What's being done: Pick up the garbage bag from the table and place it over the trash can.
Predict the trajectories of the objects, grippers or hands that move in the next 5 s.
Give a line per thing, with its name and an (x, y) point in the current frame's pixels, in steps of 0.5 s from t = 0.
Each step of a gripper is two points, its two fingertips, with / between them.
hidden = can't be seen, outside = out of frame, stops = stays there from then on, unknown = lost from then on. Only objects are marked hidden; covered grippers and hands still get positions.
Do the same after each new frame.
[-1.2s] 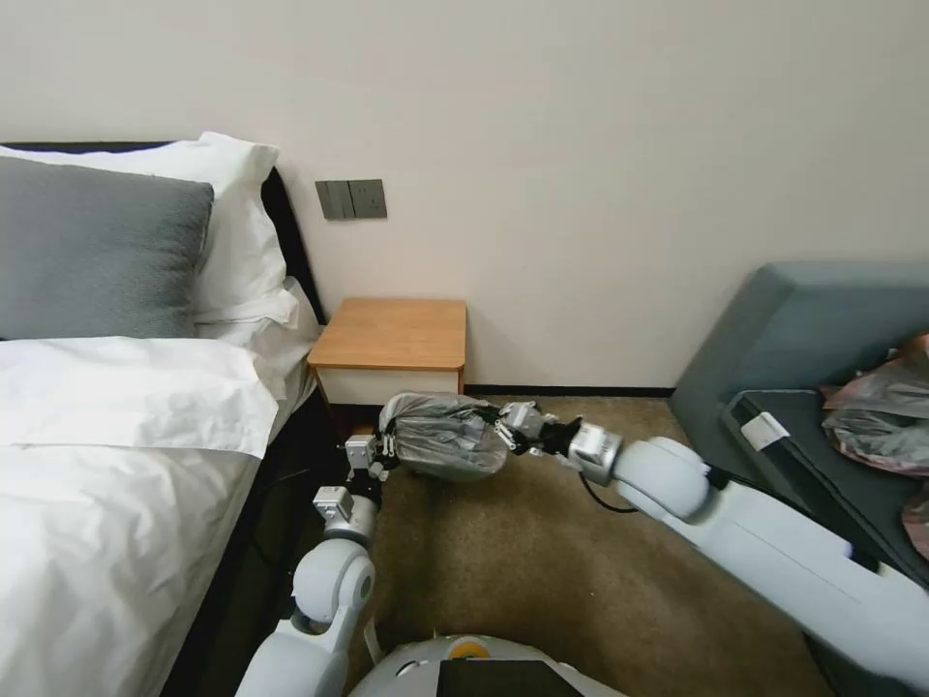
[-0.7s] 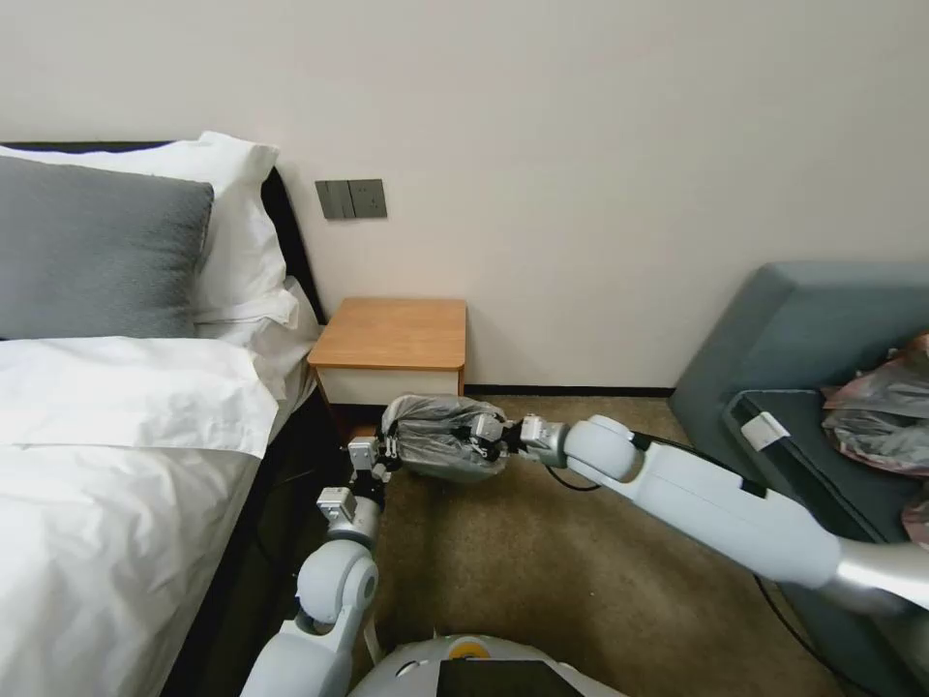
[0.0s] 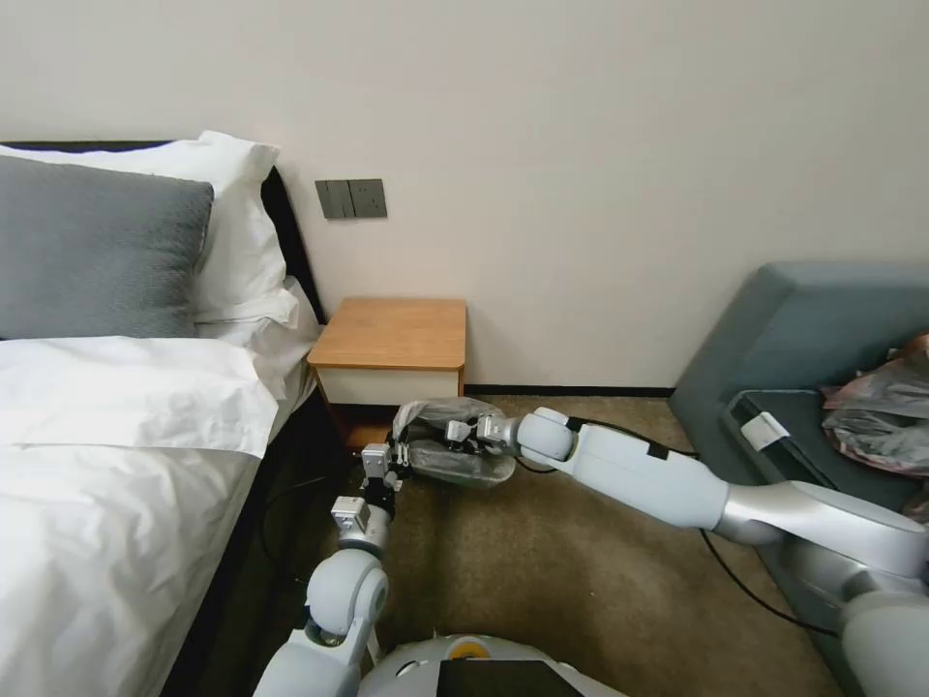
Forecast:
gray plastic garbage bag: (453, 441) (456, 440) (453, 441) (455, 449) (463, 461) (467, 473) (471, 484) (475, 489) stops
pale green trash can: (451, 446) (454, 444) (450, 445) (453, 455) (461, 470) (465, 483) (468, 495) (472, 500) stops
robot's left gripper: (401, 423)/(406, 423) (403, 423)/(408, 423) (394, 426)/(399, 425) (396, 441)/(400, 439) (408, 455)/(413, 453) (414, 464)/(418, 463) (416, 471)/(420, 470) (419, 477)/(422, 475) (413, 484)/(431, 478) (395, 469)/(420, 465) (375, 435)/(410, 437)
robot's right gripper: (437, 441)/(437, 441) (432, 443)/(432, 444) (443, 450)/(443, 450) (472, 439)/(472, 439) (509, 402)/(496, 415) (565, 412)/(523, 431) (564, 414)/(519, 432) (562, 413)/(518, 432) (562, 412)/(517, 431) (571, 410)/(524, 425) (590, 443)/(540, 447)

